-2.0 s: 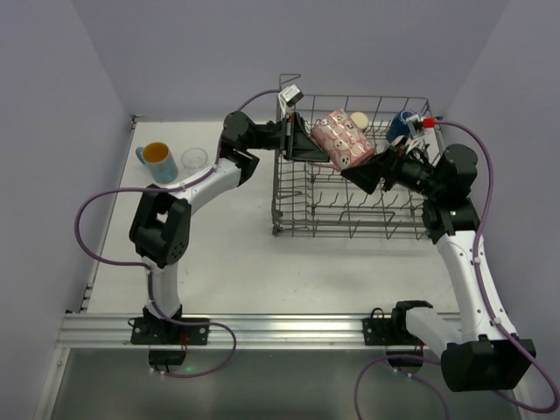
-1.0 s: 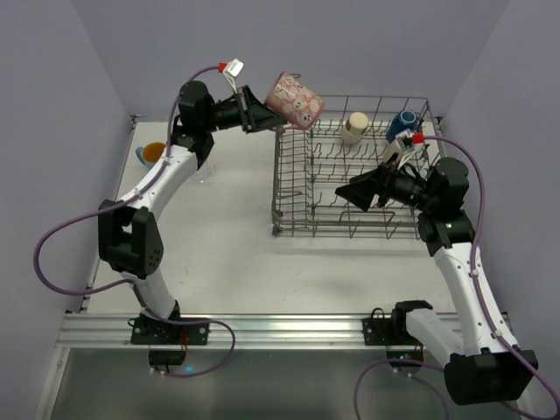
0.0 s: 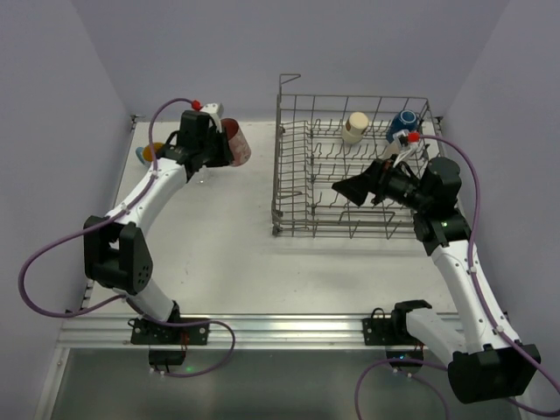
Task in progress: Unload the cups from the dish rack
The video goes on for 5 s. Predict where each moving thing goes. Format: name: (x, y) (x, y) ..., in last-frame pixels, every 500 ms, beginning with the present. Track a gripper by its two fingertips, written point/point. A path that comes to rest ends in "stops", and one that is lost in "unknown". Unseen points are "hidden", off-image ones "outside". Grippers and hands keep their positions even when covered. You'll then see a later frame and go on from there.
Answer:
pink patterned mug: (233, 143) (229, 155) (228, 158) stops
robot's left gripper: (226, 157)/(232, 157) (225, 169)/(230, 168) (224, 174)/(230, 174) (225, 173)/(231, 173) (220, 175)/(238, 174) (211, 165)/(231, 162) (205, 155)/(227, 150) (207, 157)/(228, 152) (208, 157)/(229, 152) (209, 158)/(230, 153) (212, 159)/(233, 154)
robot's right gripper: (334, 184)/(349, 179) (335, 178)/(353, 178) (336, 171)/(355, 174) (340, 147)/(365, 157) (363, 142)/(393, 154) (387, 145)/(415, 158) (393, 140)/(420, 155) (386, 145)/(411, 158) stops

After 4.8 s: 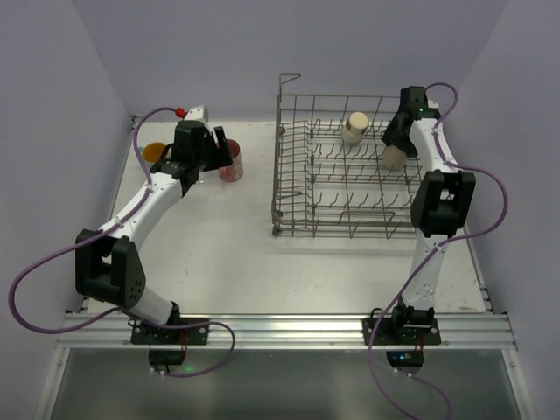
beige tumbler: (396, 154) (401, 149) (387, 150) (360, 145) (326, 140) (306, 143) (295, 147) (262, 146) (203, 147) (185, 184) (187, 200)
robot's left gripper: (210, 159)/(231, 154) (217, 154)/(237, 150) (235, 161)/(252, 157) (264, 154)/(272, 151) (281, 158)/(280, 155) (286, 153)/(284, 151) (287, 148)/(284, 146) (256, 141)/(256, 140) (209, 150)/(210, 150) (197, 187)/(198, 186) (198, 199)/(199, 199)
robot's right gripper: (390, 146)/(409, 155) (394, 143)/(413, 154) (378, 144)/(399, 154) (358, 143)/(378, 154) (322, 135)/(333, 147) (307, 139)/(315, 150) (293, 148)/(300, 158) (290, 138)/(306, 152) (316, 126)/(339, 140) (333, 115)/(359, 129) (336, 126)/(363, 132)

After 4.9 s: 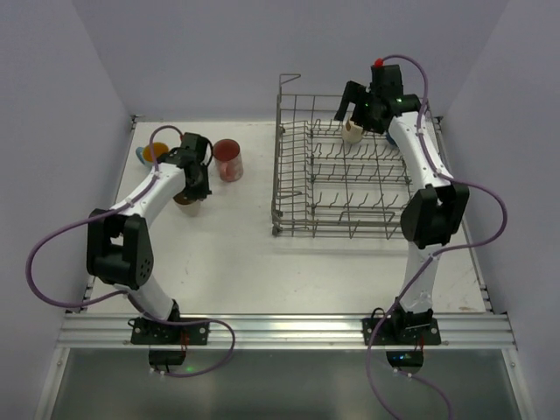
cream cup with brown patch: (354, 128) (354, 128) (354, 128) (354, 128) (354, 128) (354, 128) (353, 124) (342, 136) (318, 153) (306, 147) (284, 144)
robot's left gripper: (200, 199)/(201, 199) (196, 198)/(202, 197) (192, 196)/(208, 194) (195, 194)/(212, 191) (196, 191)/(214, 189) (193, 187)/(212, 184) (187, 167)/(208, 162) (252, 146)/(263, 146) (279, 146)/(281, 145) (293, 149)/(293, 147) (297, 144)/(297, 144)
robot's right gripper: (336, 118)/(363, 127) (343, 124)/(371, 127) (346, 125)/(374, 123) (342, 121)/(369, 118) (346, 121)/(367, 119) (347, 120)/(367, 119) (357, 98)/(380, 99) (343, 122)/(362, 131) (324, 140)/(331, 150) (312, 138)/(315, 147) (301, 138)/(307, 146)

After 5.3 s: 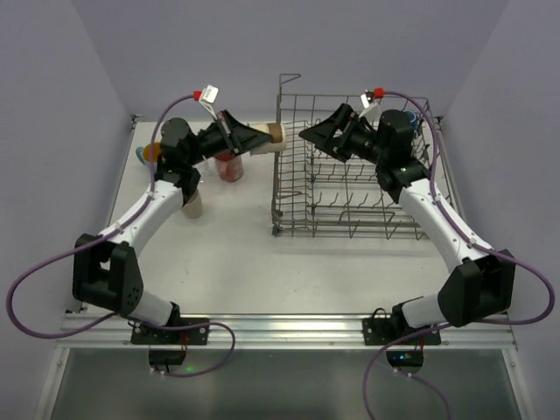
cream cup with brown patch: (268, 138) (191, 179) (151, 202) (150, 213) (153, 214) stops
robot's left gripper: (271, 137)/(272, 136) (190, 164)/(192, 163) (152, 195)/(154, 194) (157, 208)/(159, 206) (159, 208)/(161, 206) (163, 211)/(165, 209) (158, 218)/(172, 204) (143, 202)/(165, 179) (174, 164)/(197, 147) (206, 171)/(230, 161) (212, 172)/(235, 162)
robot's right gripper: (301, 134)/(316, 144) (319, 132)/(344, 142) (336, 133)/(363, 143) (350, 131)/(379, 141) (352, 132)/(382, 142) (353, 136)/(382, 145) (352, 137)/(382, 147) (354, 137)/(384, 146) (381, 111)/(411, 119) (390, 115)/(420, 121) (397, 117)/(425, 124)

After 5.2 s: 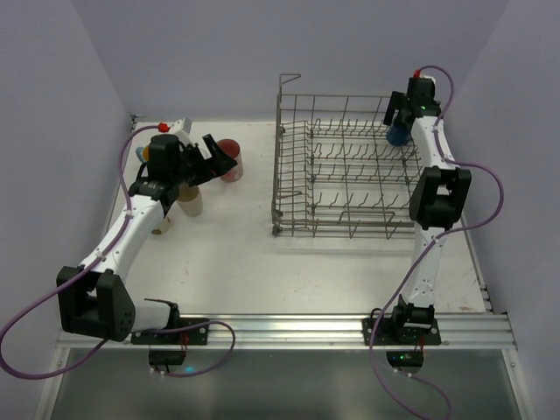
dark blue mug: (402, 128) (402, 128) (402, 128) (402, 128) (402, 129) (403, 131) (407, 125) (406, 126) (403, 123) (391, 126) (371, 143)
robot's left gripper: (212, 171)/(235, 162) (214, 174)/(237, 165) (215, 174)/(238, 166) (217, 175)/(239, 167) (218, 177)/(240, 169) (218, 178)/(240, 170) (220, 179)/(241, 171) (221, 179)/(242, 171) (221, 177)/(242, 169) (235, 154)/(257, 150) (275, 147)/(289, 142)
robot's right gripper: (392, 123)/(419, 129) (390, 128)/(417, 134) (391, 125)/(416, 130) (392, 123)/(415, 128) (392, 125)/(415, 130) (393, 126)/(416, 132) (400, 116)/(423, 123) (399, 119)/(422, 125) (398, 109)/(422, 117) (383, 114)/(408, 122) (364, 135)/(387, 146)

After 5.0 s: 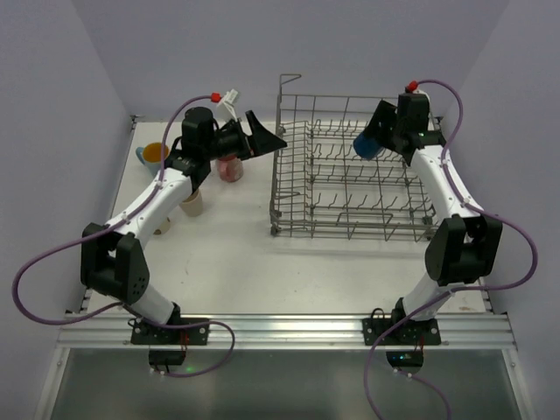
dark blue mug: (372, 143) (361, 147) (357, 141) (354, 136) (349, 133) (344, 131) (344, 129) (346, 132) (347, 131) (339, 137) (240, 112)
robot's left gripper: (271, 148)/(286, 144) (302, 144)/(310, 135) (316, 144)/(322, 134) (326, 142)/(332, 132) (337, 136)/(341, 125) (341, 132)/(339, 123) (341, 129)/(339, 124) (344, 130)/(343, 128) (344, 129)/(344, 128) (342, 135)/(343, 134) (267, 115)/(269, 115)
robot's right gripper: (366, 132)/(389, 142) (357, 142)/(377, 155) (357, 130)/(375, 144) (355, 127)/(372, 142) (351, 125)/(366, 139) (347, 124)/(355, 139) (346, 124)/(352, 137) (348, 128)/(354, 142) (350, 134)/(359, 146) (354, 148)/(369, 155) (356, 164)/(376, 172)

